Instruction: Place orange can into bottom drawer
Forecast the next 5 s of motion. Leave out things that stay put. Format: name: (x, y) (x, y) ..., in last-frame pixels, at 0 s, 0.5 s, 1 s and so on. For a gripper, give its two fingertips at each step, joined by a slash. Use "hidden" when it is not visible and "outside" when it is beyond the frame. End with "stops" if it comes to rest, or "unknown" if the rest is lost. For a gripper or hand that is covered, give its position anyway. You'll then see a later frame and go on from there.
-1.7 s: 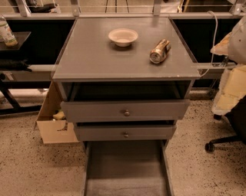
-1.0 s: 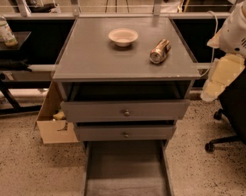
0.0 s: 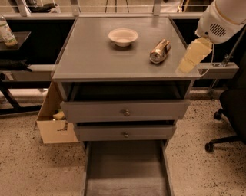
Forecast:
orange can: (160, 51) (160, 51) (160, 51) (160, 51) (160, 51) (160, 51) (160, 51) (160, 51) (159, 52) (155, 52) (152, 48)
robot gripper: (179, 72)/(195, 33) (171, 66)/(194, 35) (166, 57)/(199, 39) (164, 50)/(203, 42) (165, 50)/(205, 43) (157, 44)/(198, 41) (150, 39)/(190, 40) (143, 39)/(183, 43) (141, 45)/(174, 48) (143, 50)/(165, 52) (144, 46)/(160, 48)

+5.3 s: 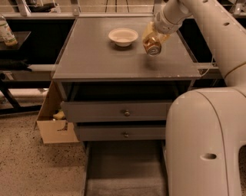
orange can: (152, 44) (149, 44) (147, 44) (140, 50) (136, 59) (134, 69) (125, 89) (121, 108) (118, 127) (122, 140) (128, 159)
robot gripper: (143, 41)/(160, 43) (140, 41)/(156, 43) (137, 42)/(152, 43) (130, 51)/(144, 48) (126, 62)/(139, 56) (123, 73)/(136, 66) (115, 96)/(125, 85) (114, 116)/(122, 104) (112, 136)/(120, 123) (117, 149)/(123, 137) (123, 167)/(129, 155)

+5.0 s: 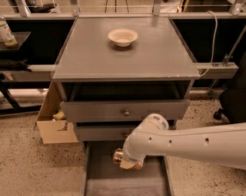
orange can: (128, 159) (129, 168) (128, 170) (131, 172) (133, 172) (135, 172) (135, 172) (136, 173) (136, 174) (136, 174) (136, 176)
robot gripper: (123, 167)/(129, 155) (124, 176)/(129, 164) (124, 177)/(129, 165) (126, 177)/(129, 163) (129, 177)/(131, 163) (130, 176)/(133, 163) (131, 176)/(133, 163) (132, 177)/(134, 165) (132, 177)/(134, 166) (132, 177)/(135, 166) (132, 181)/(136, 164)

